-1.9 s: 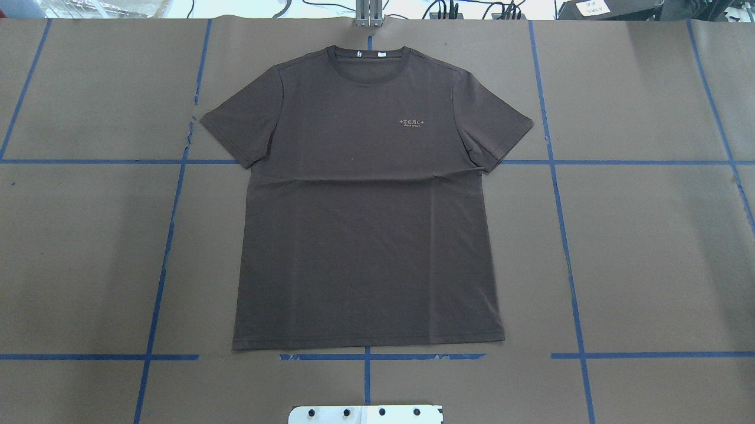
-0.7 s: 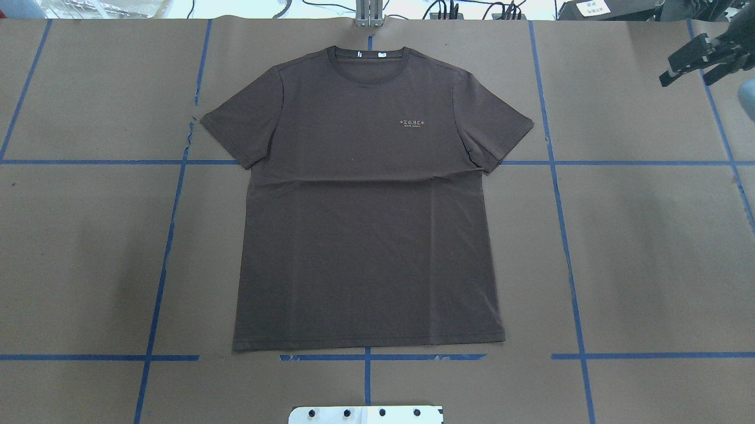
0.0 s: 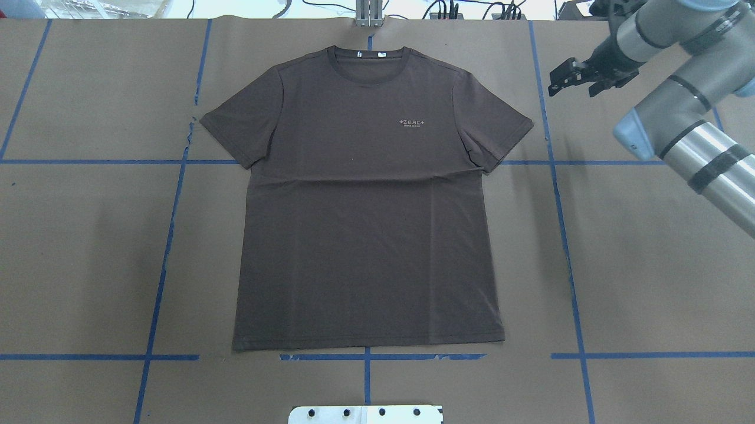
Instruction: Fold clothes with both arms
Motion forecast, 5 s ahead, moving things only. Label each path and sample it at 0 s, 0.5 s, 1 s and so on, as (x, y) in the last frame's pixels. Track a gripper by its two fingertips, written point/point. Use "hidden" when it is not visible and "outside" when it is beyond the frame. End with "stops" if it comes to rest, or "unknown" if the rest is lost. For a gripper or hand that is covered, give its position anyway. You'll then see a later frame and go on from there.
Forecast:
robot's left gripper: outside outside outside outside outside outside outside outside outside (5, 46)/(48, 49) (154, 89)/(194, 85)
robot's right gripper: (553, 92)/(590, 93) (517, 115)/(553, 115) (507, 119)/(543, 119) (507, 121)/(541, 121) (510, 124)/(536, 124) (513, 122)/(521, 122) (495, 106)/(495, 106) (429, 91)/(429, 91) (402, 114)/(407, 113) (405, 104)/(436, 105) (467, 105)/(511, 110)

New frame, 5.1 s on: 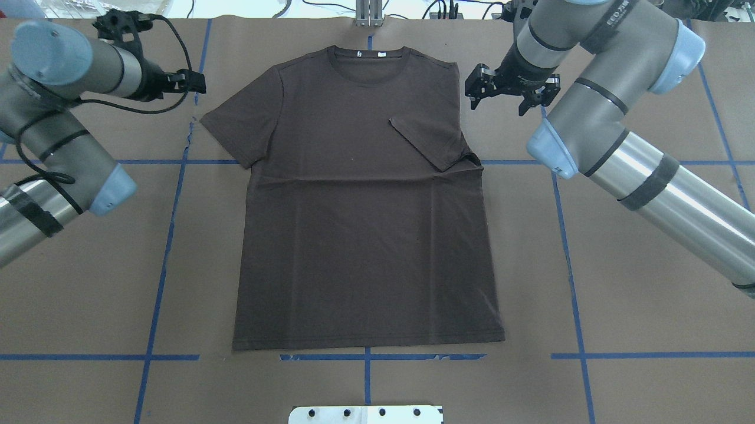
robot's left gripper: (164, 94)/(203, 90) (194, 117)/(231, 112) (194, 124)/(230, 119) (200, 122)/(228, 119) (208, 121)/(226, 118) (224, 115)/(226, 115) (266, 97)/(267, 97) (331, 117)/(332, 116) (320, 130)/(348, 122) (264, 163)/(306, 161) (205, 201)/(248, 206)
robot's right gripper: (474, 107)/(517, 112) (486, 112)/(529, 117) (484, 111)/(527, 116) (483, 112)/(526, 117) (482, 116)/(525, 121) (484, 120)/(527, 124) (486, 120)/(529, 124) (489, 119)/(532, 124) (486, 120)/(529, 125) (475, 182)/(519, 188) (477, 268)/(521, 273)

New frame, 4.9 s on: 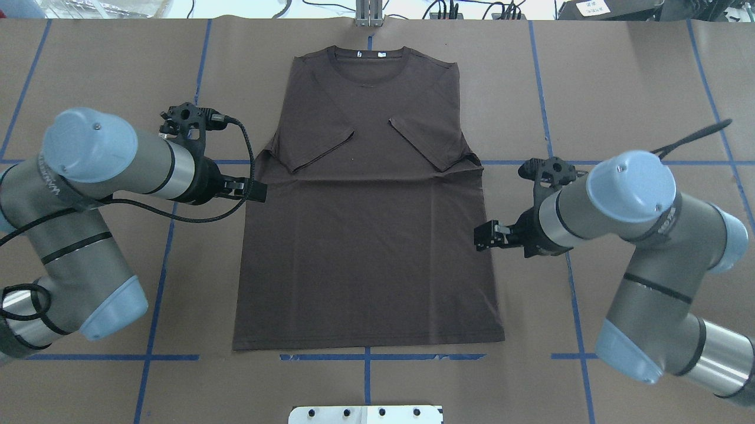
robot's left gripper: (212, 196)/(255, 201) (192, 221)/(235, 220) (195, 225)/(239, 222) (196, 225)/(240, 222) (195, 225)/(239, 222) (194, 225)/(238, 223) (198, 227)/(240, 223) (219, 274)/(260, 261) (219, 339)/(262, 320) (218, 353)/(261, 334) (222, 353)/(262, 336)
robot's right gripper: (478, 257)/(522, 262) (479, 311)/(523, 314) (486, 324)/(530, 326) (482, 335)/(526, 336) (482, 339)/(521, 340) (492, 340)/(508, 340) (500, 338)/(501, 338) (497, 337)/(498, 337) (492, 336)/(493, 336) stops

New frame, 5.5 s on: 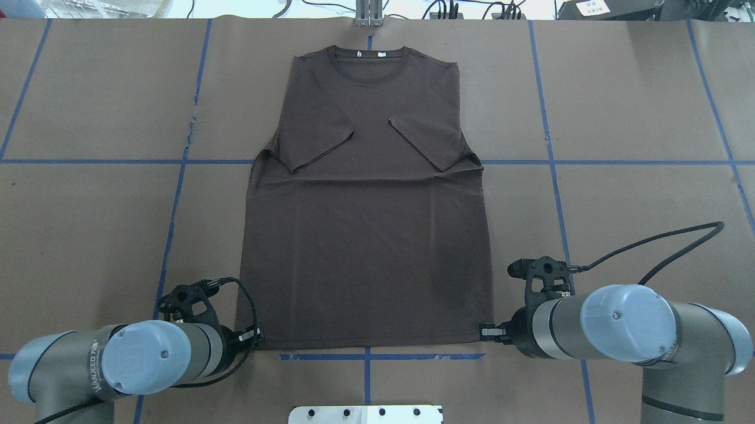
dark brown T-shirt: (368, 206) (368, 206) (369, 211) (380, 263) (377, 256) (381, 197) (376, 183) (373, 173) (373, 170) stops
robot's left gripper: (228, 351)/(258, 338) (244, 345)/(245, 344) (243, 348)/(244, 347) (235, 403)/(236, 403) (231, 371)/(232, 370) (236, 241)/(237, 241) (233, 137)/(234, 137) (253, 115)/(254, 114) (260, 108)/(261, 108) (259, 106)/(259, 106) (265, 101)/(265, 101)
robot's right gripper: (492, 335)/(492, 335) (492, 336)/(493, 336) (513, 345)/(513, 345) (532, 385)/(533, 385) (517, 313)/(518, 313) (524, 197)/(525, 197) (499, 126)/(500, 126) (486, 105)/(487, 105) (480, 96)/(481, 97) (486, 90)/(487, 90) (479, 86)/(479, 86)

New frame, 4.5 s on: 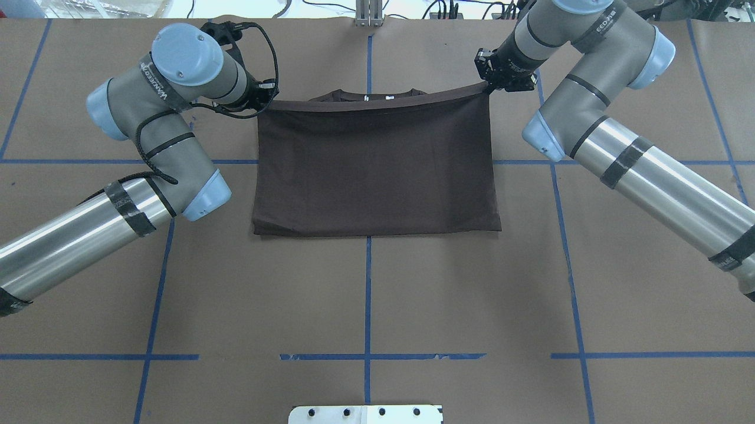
dark brown T-shirt: (375, 165) (375, 166) (375, 166) (375, 166) (375, 166) (377, 168) (381, 173) (434, 225) (465, 274) (470, 284) (470, 284)
robot's left gripper: (259, 106)/(259, 105) (265, 101)/(266, 100) (257, 101)/(279, 95) (250, 101)/(289, 89) (251, 102)/(290, 89) (250, 102)/(289, 89) (249, 102)/(289, 89) (253, 102)/(292, 88) (263, 107)/(302, 91) (288, 194)/(326, 172) (315, 292)/(349, 265)
robot's right gripper: (486, 90)/(487, 90) (478, 86)/(479, 86) (470, 84)/(487, 92) (471, 136)/(509, 150) (472, 202)/(511, 213) (477, 218)/(508, 226) (492, 227)/(494, 228) (541, 313)/(542, 313) (551, 416)/(560, 417) (513, 333)/(557, 344) (512, 255)/(555, 273)

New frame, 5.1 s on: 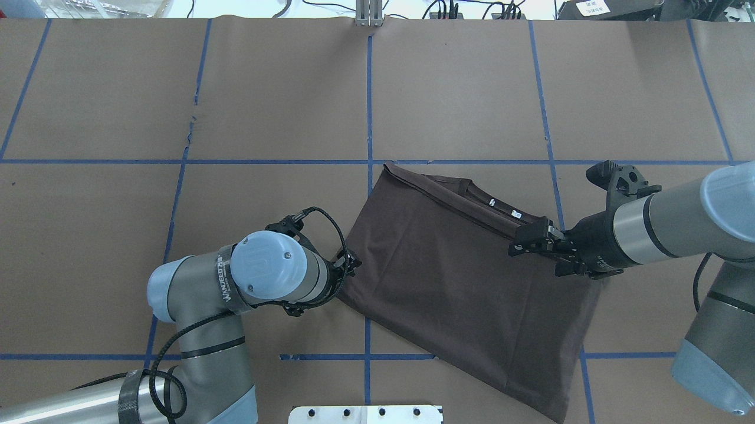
dark brown T-shirt: (470, 284) (470, 284) (465, 280) (446, 264) (412, 233) (377, 203) (369, 194) stops
robot's left gripper: (316, 297)/(350, 270) (324, 302)/(346, 284) (332, 282)/(333, 282) (305, 232)/(306, 231) (286, 153)/(287, 153) (303, 101)/(303, 101) (296, 89)/(307, 86) (270, 70)/(309, 64) (249, 91)/(294, 85) (255, 120)/(302, 114) (255, 123)/(302, 118)
robot's right gripper: (511, 252)/(554, 270) (509, 240)/(552, 259) (510, 239)/(552, 258) (510, 239)/(552, 258) (513, 238)/(554, 257) (509, 237)/(551, 255) (502, 234)/(543, 252) (489, 226)/(533, 238) (433, 236)/(479, 239) (413, 274)/(458, 272) (423, 286)/(468, 283)

